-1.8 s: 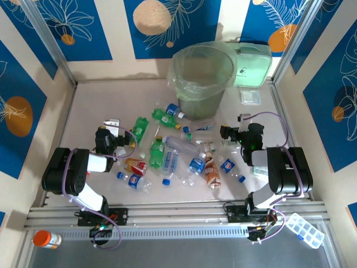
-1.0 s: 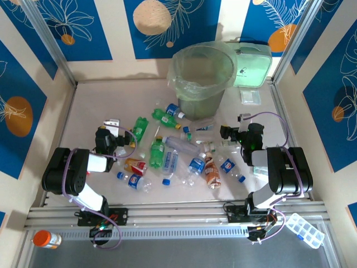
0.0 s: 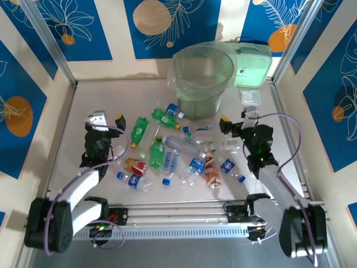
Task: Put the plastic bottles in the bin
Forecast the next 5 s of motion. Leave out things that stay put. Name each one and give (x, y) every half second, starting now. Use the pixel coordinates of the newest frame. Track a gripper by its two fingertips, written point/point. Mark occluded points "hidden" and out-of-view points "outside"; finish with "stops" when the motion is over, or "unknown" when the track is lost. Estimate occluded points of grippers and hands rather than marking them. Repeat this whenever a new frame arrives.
clear bottle with blue label and white cap: (195, 169) (195, 169) (195, 169) (195, 169) (195, 169) (195, 169) (194, 169) (195, 168) (201, 163) (211, 153) (217, 105)
robot's left gripper: (98, 117)/(118, 115) (119, 122)/(139, 122) (126, 146)/(147, 142) (125, 145)/(145, 141) (109, 149)/(126, 142) (111, 149)/(127, 142) (110, 149)/(127, 142) (110, 149)/(127, 142) (114, 147)/(132, 142) (119, 146)/(136, 142) (120, 145)/(136, 142)
robot's right gripper: (224, 116)/(244, 112) (199, 145)/(218, 134) (201, 156)/(222, 152) (200, 170)/(216, 167) (193, 167)/(207, 172) (187, 167)/(201, 174) (186, 168)/(196, 174) (190, 168)/(200, 173) (199, 166)/(210, 170) (203, 155)/(214, 155) (207, 112)/(220, 111)

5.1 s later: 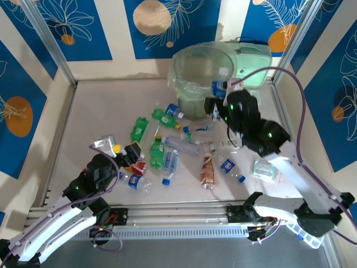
clear bottle with blue label and white cap: (219, 94) (208, 58) (200, 67) (197, 74) hidden hidden hidden hidden hidden hidden hidden
robot's right gripper: (210, 99)/(222, 99) (204, 64)/(215, 64) (196, 71)/(205, 71) (194, 84)/(206, 83) (194, 84)/(207, 83) (197, 73)/(212, 72) (195, 78)/(208, 75) (203, 151)/(220, 147) (204, 174)/(222, 174) (202, 175)/(216, 177) (202, 177)/(213, 177)

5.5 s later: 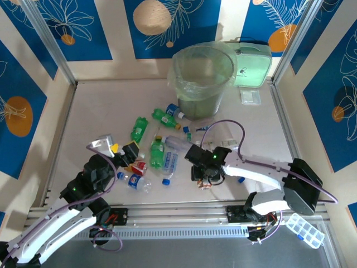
brown-labelled bottle: (204, 171) (201, 164) (190, 146) (193, 114) (195, 83) (196, 62) (198, 75) hidden hidden hidden hidden
robot's left gripper: (118, 144)/(134, 142) (117, 145)/(133, 142) (119, 145)/(134, 142) (118, 145)/(133, 143) (118, 145)/(133, 143) (117, 145)/(132, 143) (115, 145)/(130, 142) (115, 146)/(131, 142) (116, 145)/(131, 142) (116, 145)/(131, 142) (104, 150)/(120, 140)
robot's right gripper: (197, 176)/(209, 176) (194, 170)/(205, 167) (186, 152)/(197, 147) (182, 108)/(194, 103) (193, 62)/(204, 60) (190, 72)/(200, 72) (192, 87)/(202, 87) (189, 91)/(204, 90) (189, 74)/(206, 74) (195, 63)/(209, 62) (175, 123)/(187, 118)

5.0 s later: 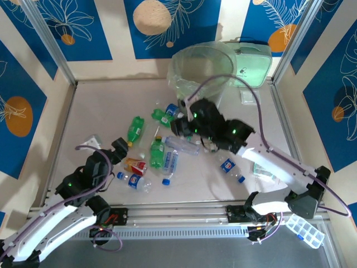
clear bottle with red cap: (107, 159) (107, 159) (107, 159) (106, 159) (106, 158) (106, 158) (104, 153) (108, 139) (141, 125) (151, 128) (161, 132)
robot's left gripper: (104, 150)/(121, 140) (91, 159)/(102, 139) (93, 162)/(95, 140) (96, 166)/(95, 145) (104, 167)/(103, 147) (108, 165)/(108, 150) (106, 161)/(107, 151) (104, 139)/(107, 132) (143, 128)/(149, 128) (163, 131)/(167, 134) (169, 133)/(172, 137)
robot's right gripper: (175, 121)/(187, 116) (174, 149)/(187, 146) (173, 147)/(186, 145) (174, 145)/(187, 143) (173, 147)/(185, 144) (172, 147)/(184, 144) (172, 147)/(184, 144) (173, 146)/(186, 143) (180, 141)/(193, 139) (179, 125)/(192, 119) (160, 123)/(170, 116)

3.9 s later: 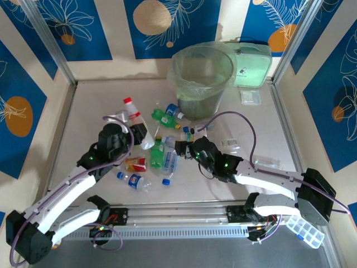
clear bottle with red cap: (139, 124) (149, 127) (159, 131) (168, 134) (190, 90) (206, 57) (202, 66) (199, 82) (201, 93) stops
robot's left gripper: (137, 126)/(143, 124) (161, 131)/(165, 133) (169, 133)/(172, 137) (169, 133)/(173, 139) (148, 129)/(157, 138) (129, 130)/(141, 131) (122, 134)/(135, 132) stops
robot's right gripper: (179, 141)/(192, 139) (183, 128)/(197, 124) (162, 122)/(172, 114) (161, 122)/(165, 119) (183, 89)/(188, 87) (213, 36)/(217, 37) (199, 57)/(204, 58) (193, 77)/(203, 78) (197, 65)/(210, 65) (190, 97)/(204, 93) (207, 156)/(228, 151)

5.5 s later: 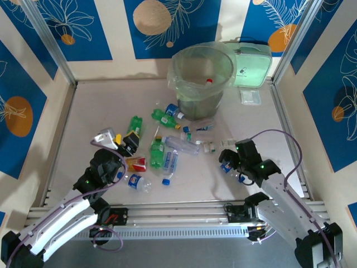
Pepsi bottle with blue cap: (230, 168) (225, 168) (221, 168) (218, 168) (215, 162) (210, 135) (220, 61) (211, 66) (205, 77) hidden hidden
robot's right gripper: (225, 157)/(244, 165) (218, 161)/(236, 169) (214, 163)/(230, 166) (216, 163)/(226, 164) (212, 158)/(221, 158) (205, 131)/(214, 129) (215, 57)/(225, 58) (206, 62)/(214, 62) (200, 79)/(208, 78) (194, 80)/(213, 78) (196, 66)/(216, 65)

